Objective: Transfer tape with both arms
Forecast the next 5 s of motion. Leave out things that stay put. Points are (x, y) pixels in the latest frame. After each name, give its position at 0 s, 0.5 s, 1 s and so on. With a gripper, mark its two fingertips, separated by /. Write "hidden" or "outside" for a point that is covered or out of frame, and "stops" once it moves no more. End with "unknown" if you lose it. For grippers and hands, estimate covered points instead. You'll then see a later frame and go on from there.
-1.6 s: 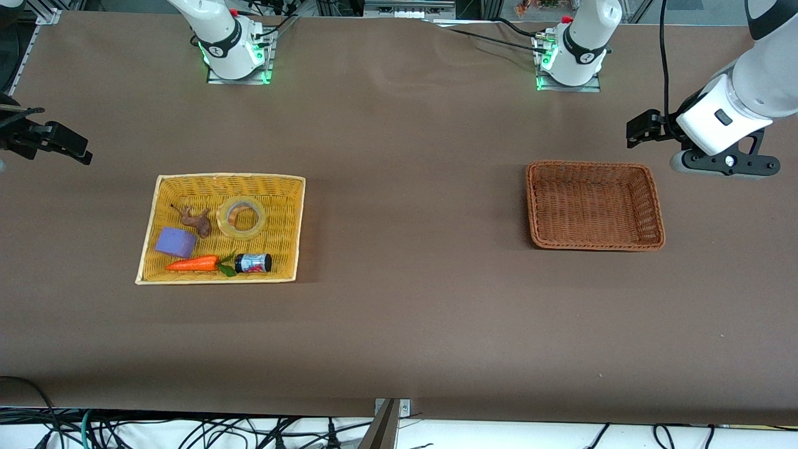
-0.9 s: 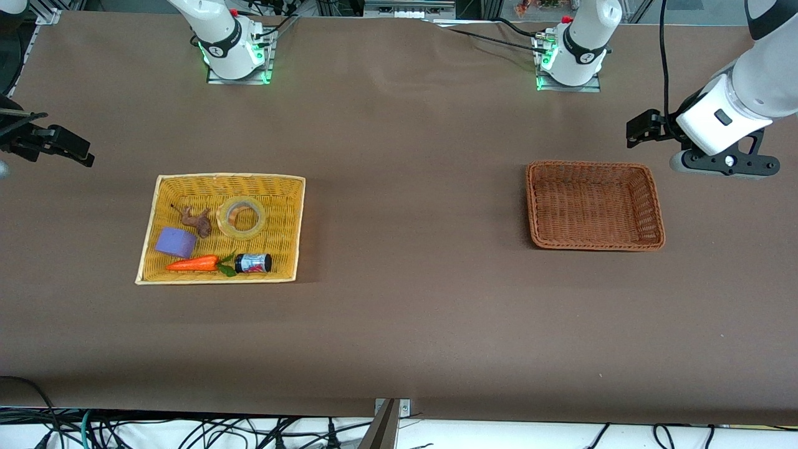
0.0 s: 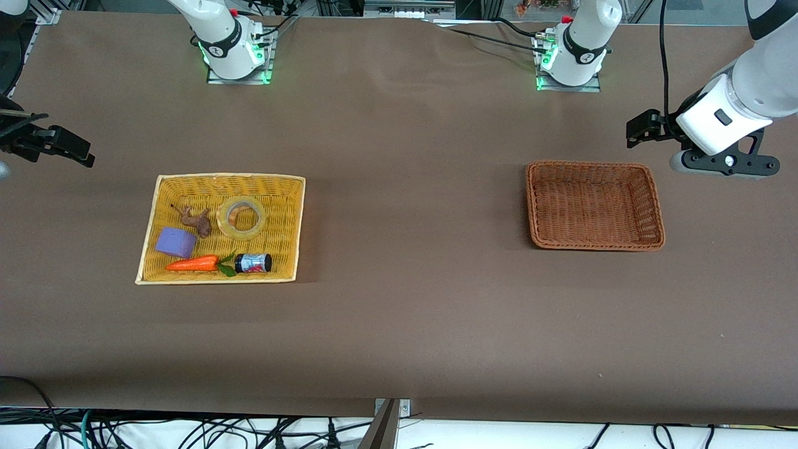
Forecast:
yellowish tape roll: (241, 217) (241, 217) (241, 217) (241, 217) (241, 217) (241, 217) (241, 217) (241, 217) (241, 217) (242, 216) (261, 216)
robot's right gripper: (39, 157)/(90, 162) (41, 159)/(92, 164) (41, 159)/(92, 164) (67, 174)/(115, 177) (161, 228)/(200, 227) (180, 238)/(216, 237) (198, 232)/(231, 231) (199, 222)/(233, 220) (208, 219)/(235, 217) (217, 221)/(225, 220) (223, 217)/(232, 217)

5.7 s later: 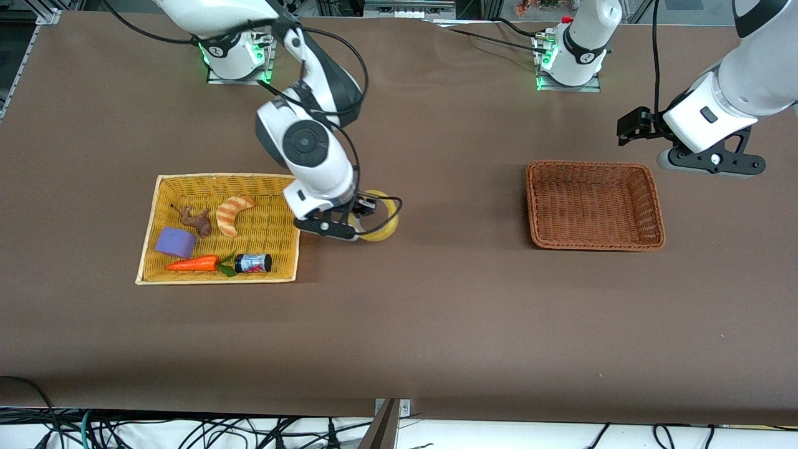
yellowish tape roll: (375, 216) (386, 217) (397, 219) (408, 221) (409, 221) (409, 221) (414, 220) (431, 216) (448, 213) (524, 197) (573, 193)
robot's left gripper: (622, 140)/(672, 146) (612, 154)/(659, 160) (591, 163)/(634, 168) (516, 182)/(554, 182) (464, 197)/(498, 193) (422, 204)/(453, 198) (411, 213)/(441, 205) (415, 216)/(429, 212) (438, 212)/(445, 211) (554, 197)/(563, 199) (595, 194)/(603, 196)
robot's right gripper: (348, 213)/(357, 215) (383, 219)/(391, 221) (391, 220)/(398, 221) (381, 224)/(401, 227) (334, 222)/(372, 224) (224, 234)/(266, 230) (105, 227)/(152, 224) (52, 212)/(102, 213) (4, 158)/(58, 161) (30, 158)/(82, 159) (30, 162)/(82, 164)

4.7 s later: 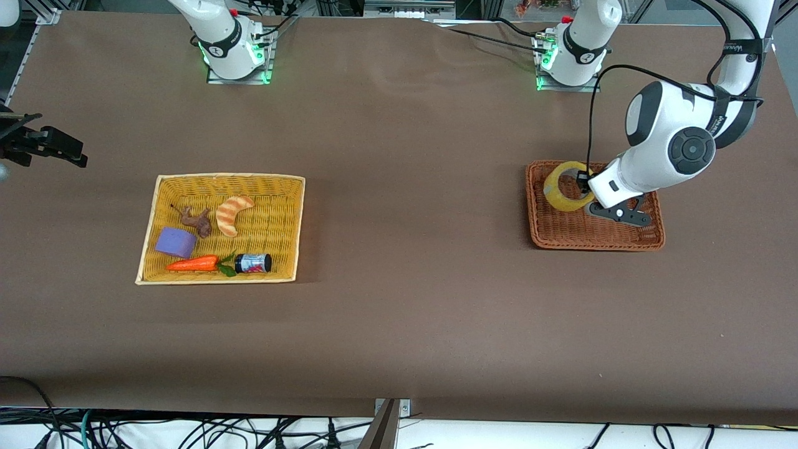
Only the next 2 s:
yellowish tape roll: (569, 186) (577, 199) stops
robot's left gripper: (585, 189)/(594, 191) (593, 202)/(601, 204) (588, 201)/(609, 208) (622, 171)/(664, 182) (654, 145)/(705, 158)

